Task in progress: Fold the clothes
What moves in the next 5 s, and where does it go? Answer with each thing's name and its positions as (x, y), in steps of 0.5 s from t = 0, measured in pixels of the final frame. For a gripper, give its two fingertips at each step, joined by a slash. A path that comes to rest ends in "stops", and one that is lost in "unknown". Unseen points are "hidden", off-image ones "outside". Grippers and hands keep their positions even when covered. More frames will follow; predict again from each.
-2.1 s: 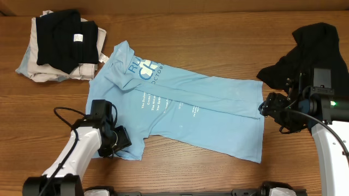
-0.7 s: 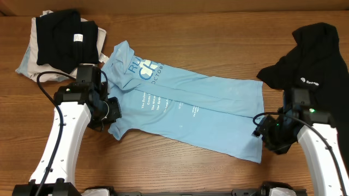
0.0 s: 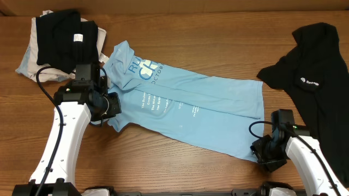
light blue printed T-shirt: (177, 103) (177, 103) (177, 103) (176, 102) (172, 92) (170, 89) (169, 89) (169, 89) (182, 92) (187, 93) (176, 91)
robot's left gripper: (114, 110)/(114, 110) (113, 110)/(113, 110) (112, 109)/(112, 109) (108, 108)/(108, 108) (110, 85)/(110, 85) (117, 67)/(118, 67) (115, 72)/(138, 68) (104, 55)/(130, 53) (103, 57)/(129, 56) (103, 61)/(129, 59) (103, 61)/(129, 59)
robot's right gripper: (253, 155)/(260, 165) (250, 155)/(258, 168) (249, 158)/(251, 160) (251, 152)/(251, 152) (260, 121)/(260, 122) (256, 100)/(256, 100) (248, 95)/(265, 107) (253, 106)/(257, 108) (277, 116)/(277, 116) (266, 99)/(266, 99) (214, 85)/(214, 85)

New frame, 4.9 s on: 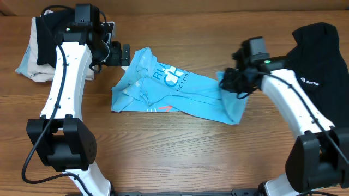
robot's left gripper: (103, 61)/(129, 59) (103, 61)/(129, 60) (106, 63)/(131, 63) (106, 60)/(132, 61) (106, 60)/(132, 61) (106, 60)/(132, 61) (110, 71)/(134, 73) (120, 69)/(139, 79) (134, 75)/(151, 86) (119, 67)/(140, 76) (121, 72)/(141, 81)
robot's right gripper: (222, 86)/(222, 86) (192, 85)/(215, 90) (202, 79)/(217, 80) (203, 87)/(212, 86) (206, 93)/(207, 93) (174, 112)/(184, 109) (186, 91)/(204, 91) (204, 84)/(222, 86) stops

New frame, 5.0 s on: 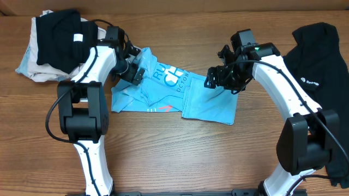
light blue printed T-shirt: (174, 90) (175, 90) (176, 91) (177, 92) (177, 93) (178, 94) (185, 95) (191, 96) stops
robot's left gripper: (121, 72)/(141, 81) (133, 79)/(151, 85) (138, 82)/(151, 86) (147, 84)/(147, 84) (128, 78)/(129, 78) (164, 80)/(164, 81) (195, 84)/(195, 85) (198, 78)/(220, 91) (133, 39)/(158, 38) (119, 43)/(145, 40) (118, 43)/(143, 40)
robot's right gripper: (205, 86)/(224, 88) (206, 86)/(225, 88) (206, 86)/(225, 88) (214, 88)/(217, 88) (216, 97)/(216, 97) (231, 81)/(231, 81) (265, 66)/(265, 66) (263, 68)/(267, 69) (235, 74)/(246, 75) (176, 101)/(188, 94) (179, 107)/(187, 101)

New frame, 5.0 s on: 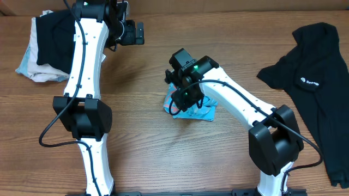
light blue printed T-shirt: (193, 96) (194, 98) (195, 99) (197, 102) stops
robot's right gripper: (179, 107)/(187, 101) (193, 112)/(193, 112) (219, 126)/(219, 126) (212, 114)/(225, 115) (191, 84)/(204, 78) (187, 92)/(201, 82) (196, 84)/(205, 79) (200, 81)/(201, 81) (230, 77)/(232, 77) (225, 81)/(236, 83) (197, 102)/(210, 101)

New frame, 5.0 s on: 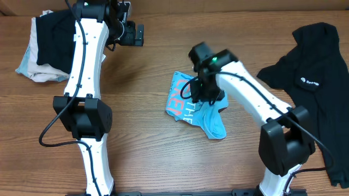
light blue printed T-shirt: (198, 102) (198, 103) (203, 105) (205, 105) (205, 105) (205, 106) (208, 108) (213, 111) (213, 111) (213, 111) (206, 106)
robot's left gripper: (117, 42)/(143, 41) (117, 42)/(143, 41) (117, 42)/(143, 42) (116, 42)/(142, 42) (116, 42)/(142, 42) (116, 43)/(141, 43) (116, 43)/(141, 44) (116, 45)/(142, 46) (150, 63)/(173, 71) (175, 98)/(195, 110) (160, 96)/(180, 108)
robot's right gripper: (197, 102)/(210, 101) (219, 106)/(219, 106) (237, 122)/(237, 122) (234, 98)/(249, 101) (214, 86)/(226, 87) (215, 97)/(222, 97) (228, 101)/(228, 101) (230, 121)/(241, 124) (242, 87)/(263, 95) (264, 80)/(285, 92) (264, 78)/(285, 90)

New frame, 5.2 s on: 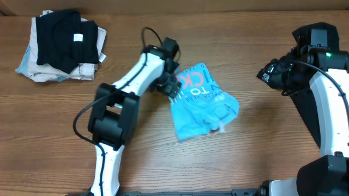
light blue printed T-shirt: (201, 102) (179, 93) (179, 93) (179, 93) (177, 88) (157, 69) (110, 30) (42, 28) (40, 34) (59, 38) (60, 40)
robot's left gripper: (150, 84)/(171, 93) (136, 55)/(159, 66) (185, 85)/(198, 106) (179, 88)/(190, 108) (180, 89)/(180, 90) (158, 64)/(159, 65) (104, 8)/(106, 9) (4, 11)/(7, 11) (34, 28)/(36, 28) (70, 28)/(96, 30) (58, 26)/(86, 26)

